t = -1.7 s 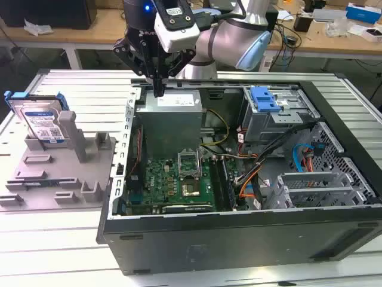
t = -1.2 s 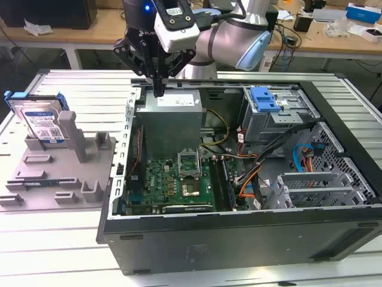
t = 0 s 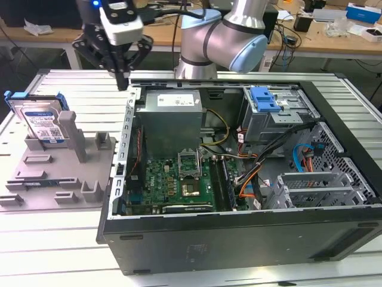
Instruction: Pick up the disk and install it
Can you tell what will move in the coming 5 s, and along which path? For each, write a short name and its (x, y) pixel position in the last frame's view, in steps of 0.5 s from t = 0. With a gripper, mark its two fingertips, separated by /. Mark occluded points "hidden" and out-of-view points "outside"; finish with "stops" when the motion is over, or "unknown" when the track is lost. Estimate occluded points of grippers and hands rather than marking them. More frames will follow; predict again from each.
gripper: (122, 87)/(122, 87) (104, 86)/(103, 86) (83, 84)/(82, 84) (69, 83)/(69, 83) (58, 81)/(58, 81) (50, 80)/(50, 80) stops

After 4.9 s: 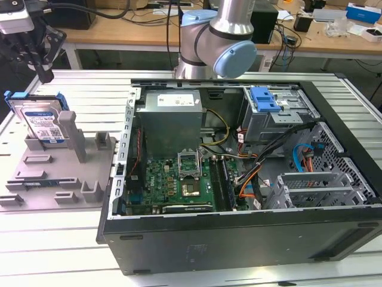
gripper: (47, 80)/(47, 80) (47, 80)/(47, 80) (48, 81)/(48, 81) (51, 81)/(46, 82) (56, 79)/(41, 82) (59, 77)/(38, 82) (59, 77)/(39, 83) (58, 77)/(39, 84) (58, 77)/(40, 85) (57, 77)/(40, 86) (55, 77)/(41, 87)

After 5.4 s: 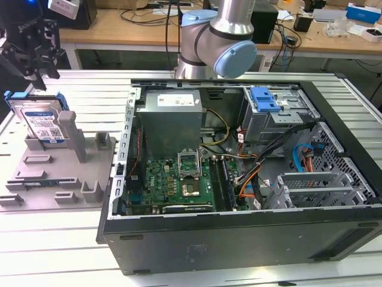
gripper: (54, 78)/(41, 88) (52, 79)/(42, 89) (51, 79)/(43, 90) (51, 79)/(43, 90) (52, 78)/(44, 89) (50, 78)/(43, 89) (42, 79)/(35, 89) (28, 79)/(20, 89) (26, 81)/(19, 91) (25, 83)/(18, 93) (25, 85)/(18, 95)

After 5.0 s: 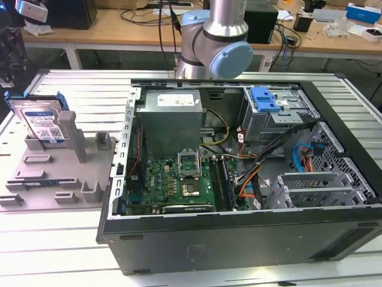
gripper: (25, 85)/(18, 95) (26, 87)/(19, 98) (26, 90)/(19, 101) (27, 92)/(20, 103) (27, 94)/(20, 105) (28, 96)/(21, 107) (29, 98)/(22, 108) (30, 100)/(23, 111) (31, 101)/(24, 112) stops

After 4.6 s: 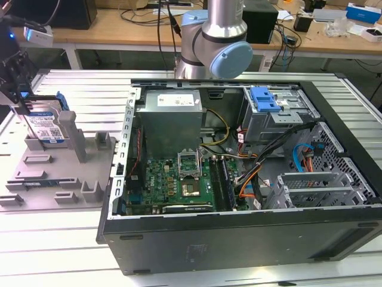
hard disk in blue caddy: (44, 121) (44, 121) (44, 121) (44, 121) (44, 121) (44, 121) (43, 119) (41, 114) (39, 107) (37, 101) (34, 94)
gripper: (31, 103)/(25, 114) (32, 104)/(25, 115) (31, 106)/(26, 115) (31, 106)/(26, 115) (31, 107)/(27, 115) (31, 107)/(27, 114) (30, 105)/(26, 113) (28, 100)/(24, 108) (25, 92)/(20, 100) (22, 86)/(18, 94) (19, 77)/(14, 85)

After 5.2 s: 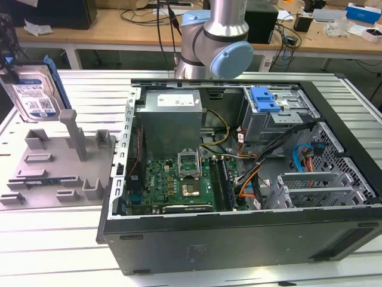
hard disk in blue caddy: (33, 91) (24, 71) (16, 55) (10, 40) (8, 39) (7, 37) (6, 36) (10, 37) (21, 43) (31, 48) (42, 53)
gripper: (17, 73)/(11, 80) (7, 52)/(1, 60) outside outside outside outside outside outside outside (6, 22)/outside (15, 25)/(8, 33)

